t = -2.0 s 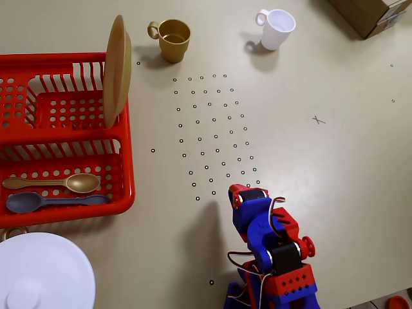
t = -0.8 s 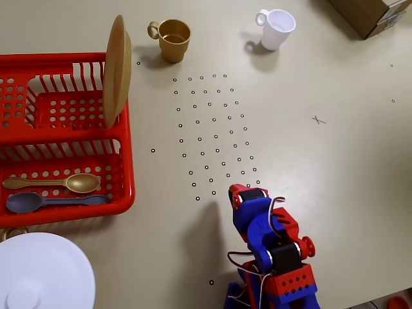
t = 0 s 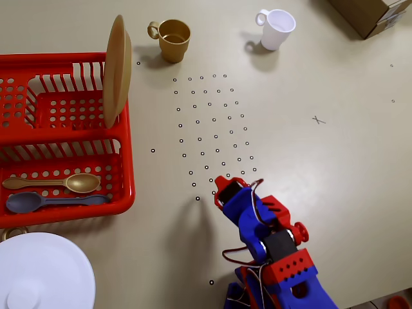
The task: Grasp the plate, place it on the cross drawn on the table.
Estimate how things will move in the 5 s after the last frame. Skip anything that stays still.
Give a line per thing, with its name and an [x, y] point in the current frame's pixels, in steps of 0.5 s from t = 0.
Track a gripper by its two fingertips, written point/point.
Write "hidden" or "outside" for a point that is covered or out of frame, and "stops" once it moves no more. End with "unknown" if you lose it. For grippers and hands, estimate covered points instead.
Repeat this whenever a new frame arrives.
tan plate: [117, 71] [117, 71] [117, 71] [117, 71] [116, 70] [115, 69] [112, 68] [116, 67] [137, 51] [191, 36] [260, 27]
red and blue gripper: [218, 178]/[220, 187] [156, 120]/[167, 128] [109, 113]/[132, 118] [96, 105]/[120, 108] [106, 94]/[123, 99] [117, 84]/[126, 90] [118, 86]/[125, 90] [124, 80]/[130, 83] [151, 45]/[154, 53] [213, 25]/[214, 35] [288, 28]/[288, 35]

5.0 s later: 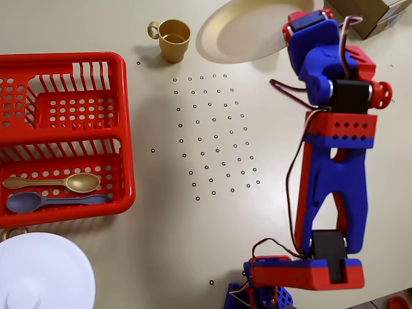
tan plate: [260, 27] [291, 46] [316, 75] [328, 91] [321, 101] [316, 109] stops
red and blue gripper: [288, 28]/[288, 35] [320, 45]/[320, 51] [345, 69]/[344, 75] [358, 91]/[357, 97] [349, 112]/[348, 119] [343, 126]/[341, 136] [340, 111]/[334, 126] [293, 96]/[289, 103] [250, 134]/[246, 138] [244, 177]/[240, 182] [239, 189]/[235, 195]

